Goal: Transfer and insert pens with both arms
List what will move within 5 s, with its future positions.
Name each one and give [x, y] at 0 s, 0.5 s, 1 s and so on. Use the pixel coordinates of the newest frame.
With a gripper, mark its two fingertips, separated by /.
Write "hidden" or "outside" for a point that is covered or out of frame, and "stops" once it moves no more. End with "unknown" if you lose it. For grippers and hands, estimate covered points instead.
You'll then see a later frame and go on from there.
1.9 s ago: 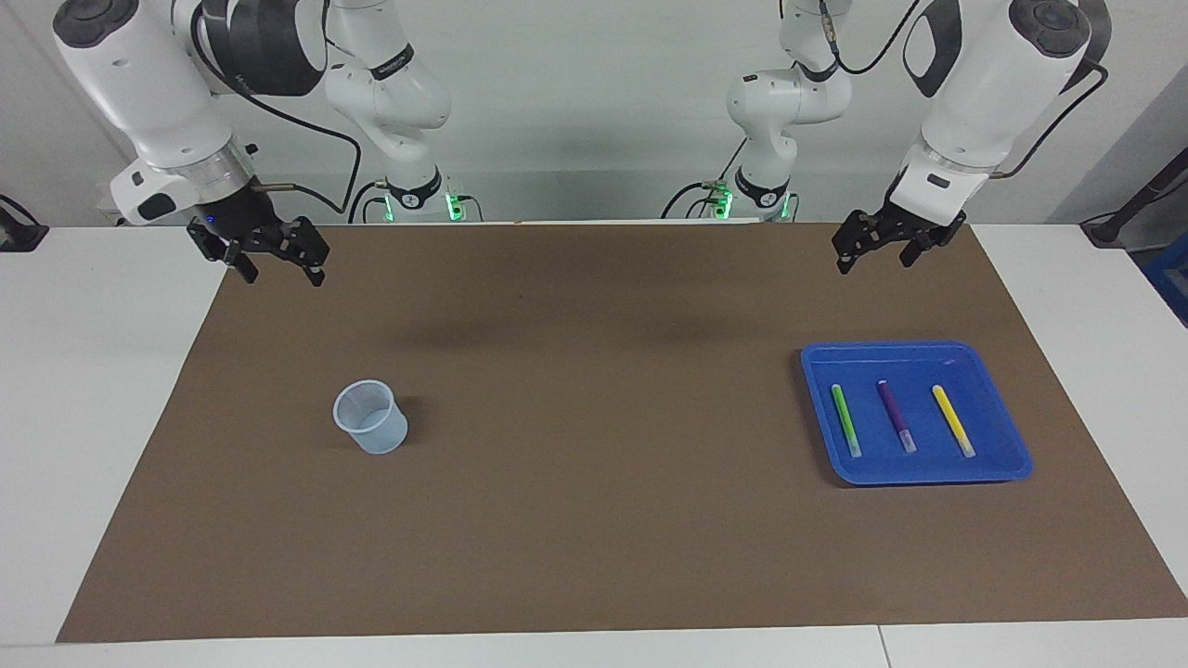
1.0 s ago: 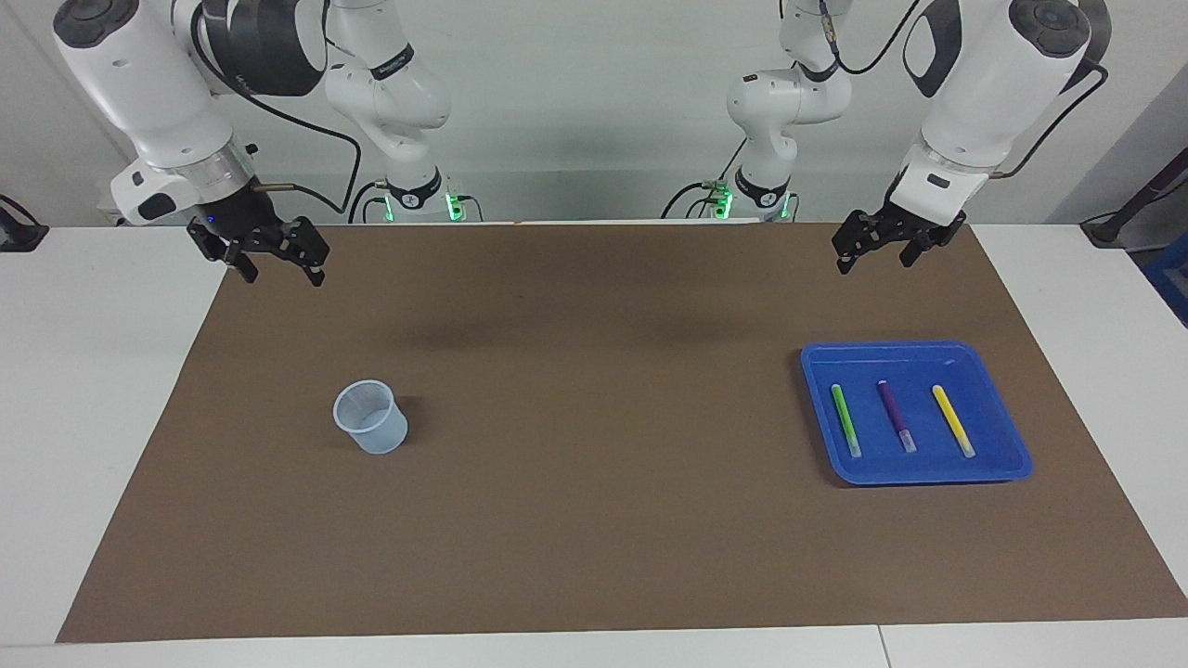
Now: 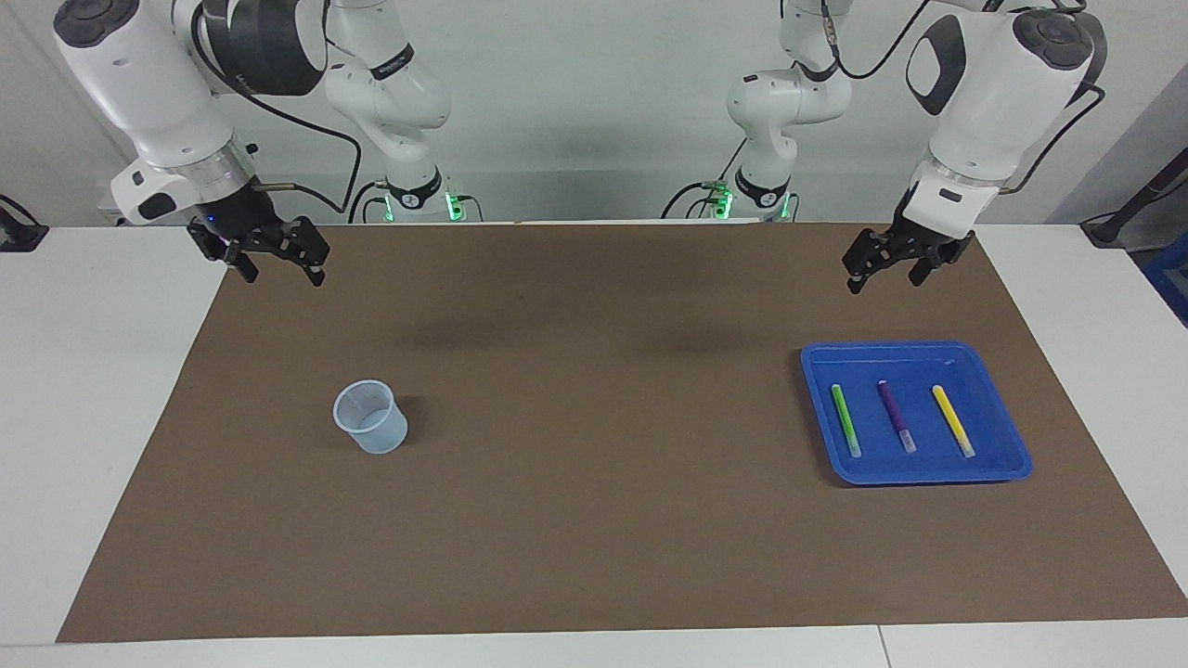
robot's left gripper: [856, 290]/[913, 282] [862, 290]/[916, 279] [881, 294]/[930, 277] [892, 324]/[941, 308] [886, 377]/[935, 365] [871, 411]/[920, 400] [847, 423]/[896, 415] [839, 425]/[887, 418] [836, 427]/[881, 420] [836, 428]/[877, 422] [838, 430]/[866, 426]

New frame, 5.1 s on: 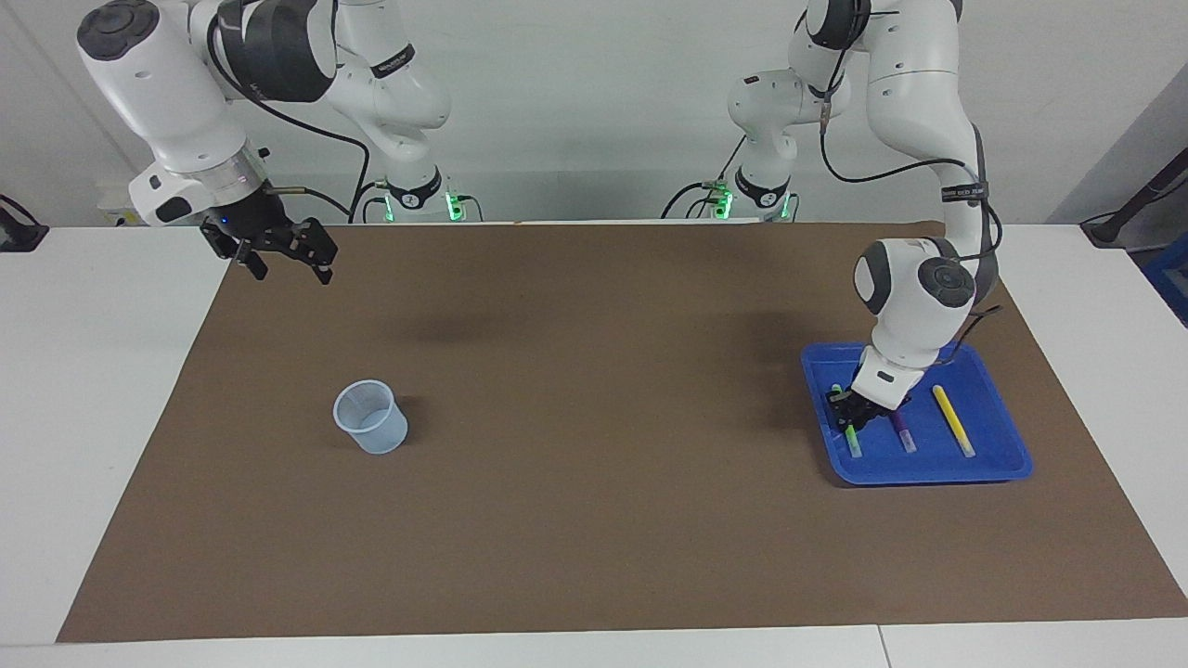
green pen: [846, 421] [850, 419] [859, 414] [873, 407] [835, 385] [784, 356] [714, 340] [622, 325] [566, 310] [521, 292] [495, 282]
robot's left gripper: [841, 431]/[860, 428] [846, 430]/[855, 428] [866, 420]/[875, 418] [872, 415]/[880, 412] [842, 397]/[847, 391] [781, 366]/[783, 358] [686, 343]/[686, 335] [600, 330]/[596, 322] [586, 325]/[581, 317] [525, 304]/[522, 298] [501, 295]/[498, 288]
robot's right gripper: [265, 274]/[326, 278] [267, 273]/[327, 277] [267, 273]/[327, 277] [267, 270]/[327, 274] [268, 270]/[328, 273] [325, 273]/[372, 262] [386, 286]/[430, 264] [426, 309]/[471, 285] [440, 299]/[486, 274] [438, 269]/[485, 237] [438, 268]/[482, 238]

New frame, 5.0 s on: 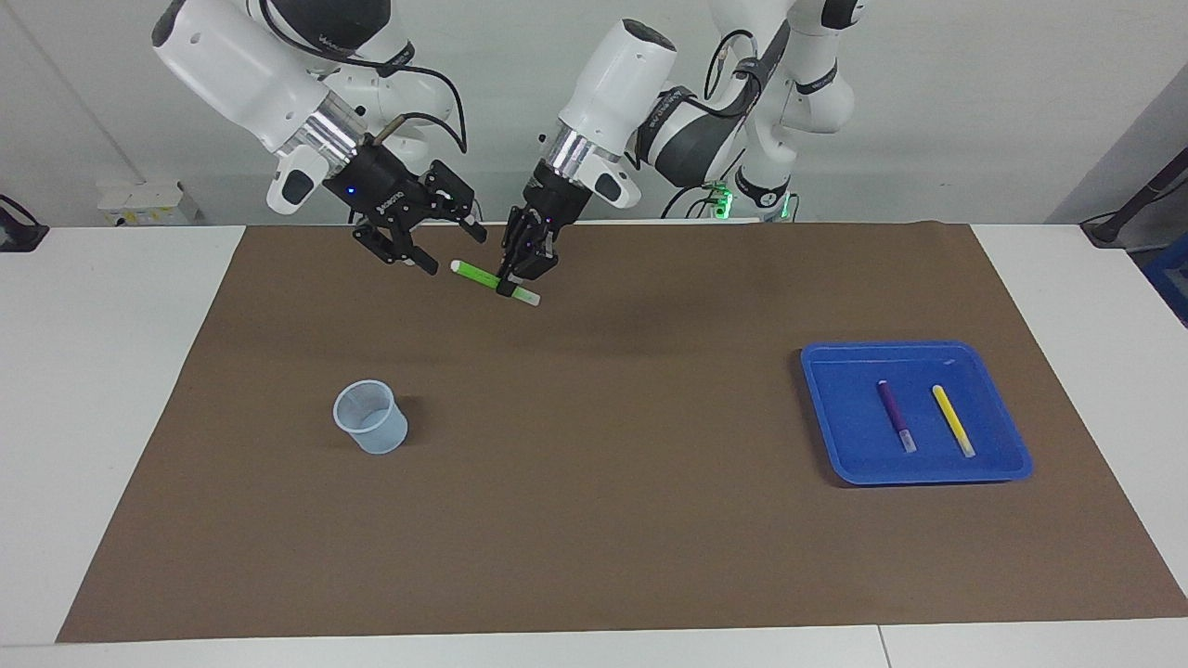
green pen: [496, 282] [488, 280] [481, 277] [481, 276] [480, 276] [475, 279] [464, 285] [414, 303] [359, 342] [340, 373] [349, 399]
robot's left gripper: [502, 295]/[499, 288] [491, 291]/[488, 285] [486, 288]/[483, 282] [486, 288]/[483, 282] [484, 288]/[481, 282] [484, 289]/[481, 283] [495, 296]/[487, 283] [561, 338]/[552, 325] [628, 367]/[625, 351] [689, 366]/[697, 350] [774, 375]/[787, 359]
robot's right gripper: [436, 268]/[482, 237] [439, 271]/[473, 251] [439, 276]/[468, 260] [446, 274]/[464, 264] [452, 271]/[465, 264] [453, 271]/[464, 265] [441, 277]/[452, 271] [402, 290]/[415, 286] [326, 331]/[340, 328] [320, 374]/[333, 371] [325, 386]/[339, 383]

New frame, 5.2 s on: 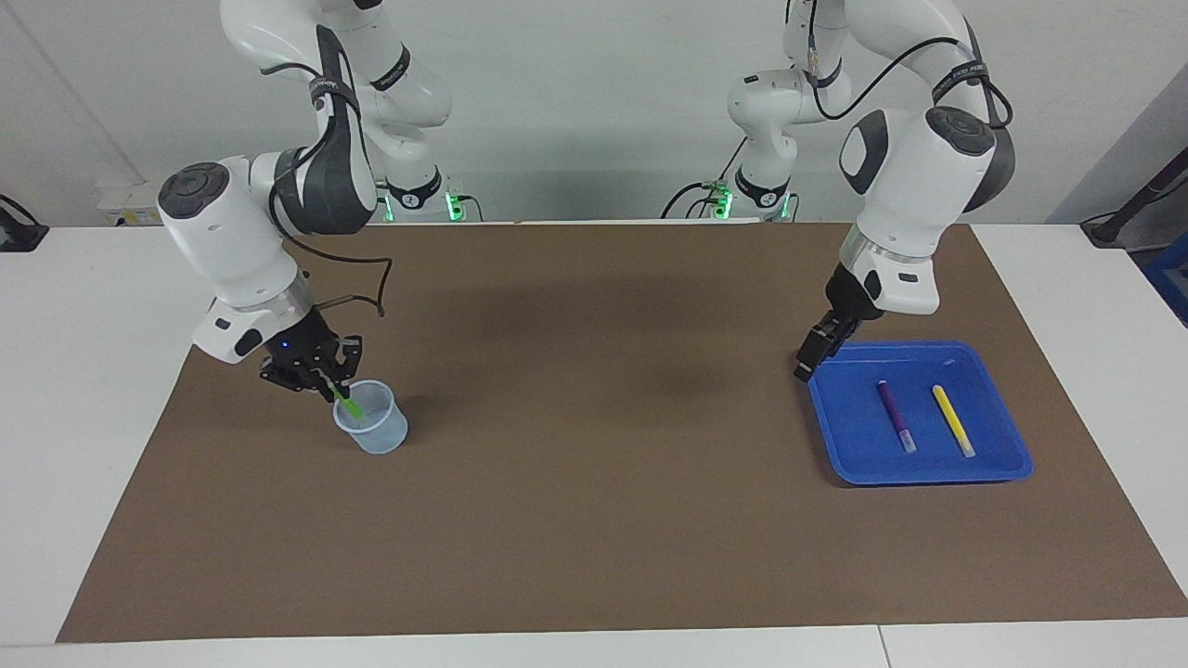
purple pen: [897, 416] [897, 416] [897, 416] [897, 416] [897, 416] [897, 416] [897, 416] [893, 416] [888, 417] [880, 408] [869, 392]
robot's left gripper: [803, 378]/[825, 357] [848, 374]/[890, 356] [879, 376]/[930, 366] [884, 409]/[937, 403] [892, 424]/[943, 418] [882, 428]/[927, 423] [875, 427]/[916, 422] [882, 428]/[898, 426] [884, 428]/[893, 427] [886, 424]/[894, 422] [874, 407]/[880, 404]
robot's right gripper: [332, 397]/[345, 394] [318, 408]/[364, 397] [286, 385]/[350, 372] [270, 312]/[338, 300] [279, 295]/[344, 285] [273, 292]/[338, 283] [271, 292]/[336, 284] [271, 292]/[336, 284] [271, 292]/[336, 284] [262, 291]/[326, 284] [260, 289]/[324, 282]

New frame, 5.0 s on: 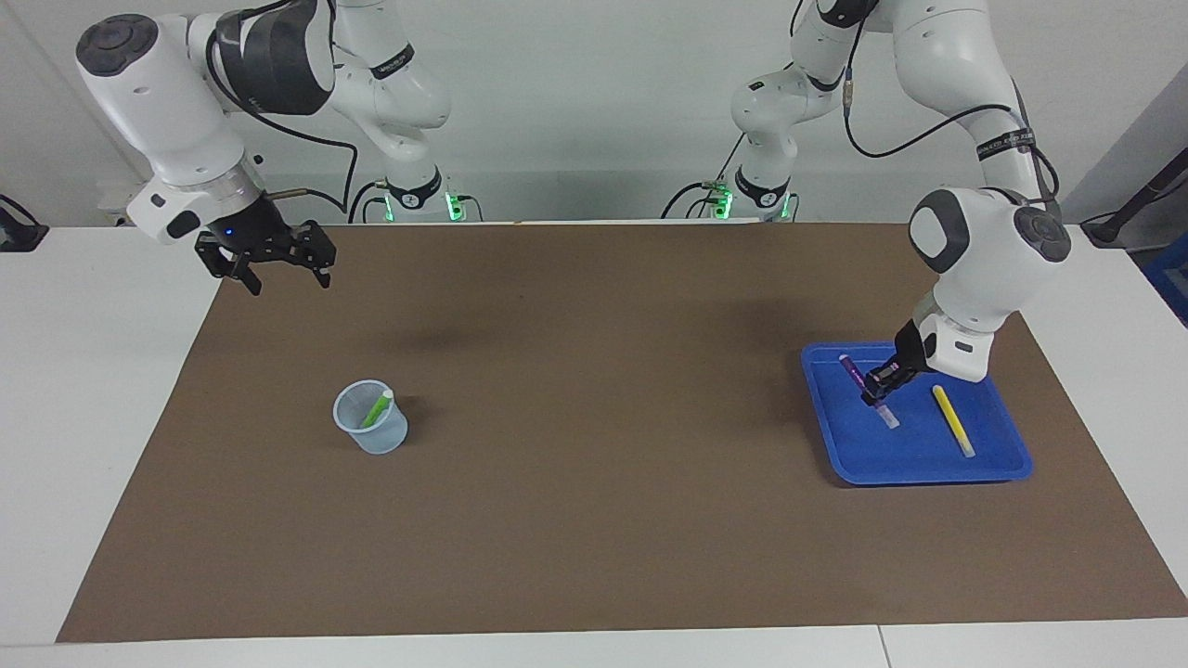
purple pen: [869, 392] [816, 376] [695, 347] [597, 329] [518, 308] [487, 292] [483, 291] [484, 293] [483, 293] [483, 295] [431, 308]
robot's left gripper: [871, 405]/[878, 402] [777, 376]/[782, 371] [666, 354]/[668, 347] [610, 352]/[609, 345] [526, 323]/[524, 317] [494, 306]/[492, 300] [489, 304]/[486, 299] [489, 306]/[487, 300] [489, 307]/[487, 301] [491, 310]/[486, 297] [530, 327]/[515, 293]
robot's right gripper: [260, 289]/[324, 282] [243, 286]/[308, 276] [276, 284]/[337, 266] [352, 275]/[397, 246] [404, 297]/[449, 263] [427, 297]/[470, 264] [450, 297]/[477, 277] [457, 294]/[473, 282] [463, 291]/[471, 284] [459, 292]/[468, 286] [427, 303]/[437, 297]

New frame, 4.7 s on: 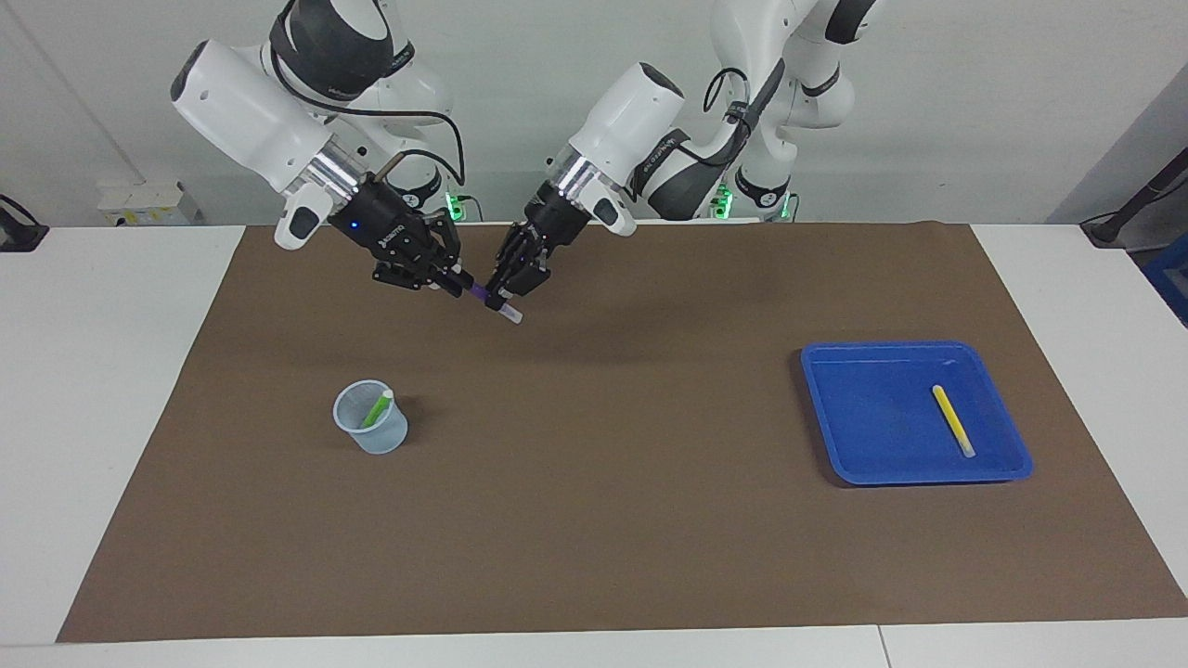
purple pen: [483, 295] [407, 315] [334, 341] [334, 379] [359, 413] stops
robot's left gripper: [494, 312]/[487, 291] [565, 344]/[546, 307] [632, 369]/[619, 331] [707, 388]/[705, 350] [787, 392]/[798, 359] [881, 385]/[905, 356] [903, 380]/[936, 353] [928, 376]/[981, 368] [927, 411]/[978, 405] stops
robot's right gripper: [453, 294]/[462, 288] [394, 310]/[404, 305] [316, 335]/[328, 332] [323, 385]/[334, 382] [311, 400]/[352, 388] [241, 349]/[307, 333] [240, 294]/[308, 284] [289, 283]/[354, 279] [273, 281]/[337, 279] [273, 277]/[338, 274] [265, 280]/[330, 273]

